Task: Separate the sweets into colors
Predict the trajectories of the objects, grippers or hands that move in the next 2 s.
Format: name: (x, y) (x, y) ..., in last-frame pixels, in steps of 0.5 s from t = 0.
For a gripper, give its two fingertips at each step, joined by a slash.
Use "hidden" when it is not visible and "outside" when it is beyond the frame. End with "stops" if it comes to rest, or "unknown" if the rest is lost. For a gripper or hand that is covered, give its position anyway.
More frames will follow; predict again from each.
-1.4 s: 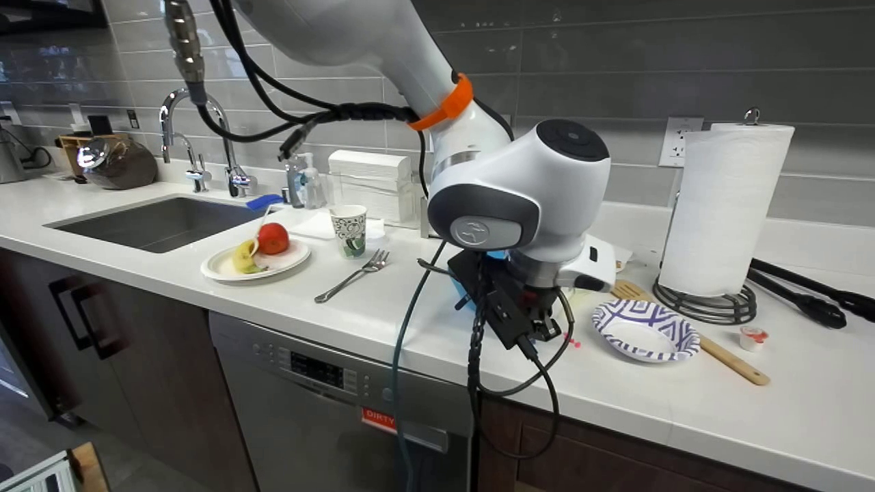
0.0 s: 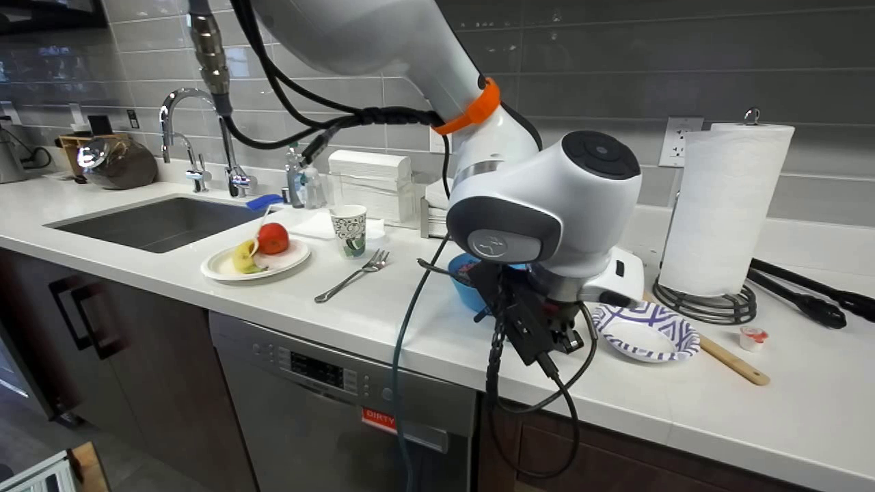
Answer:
gripper: (538, 342)/(538, 342) (545, 322)/(545, 322) (555, 312)/(555, 312) (555, 316)/(555, 316) (564, 286)/(548, 276)

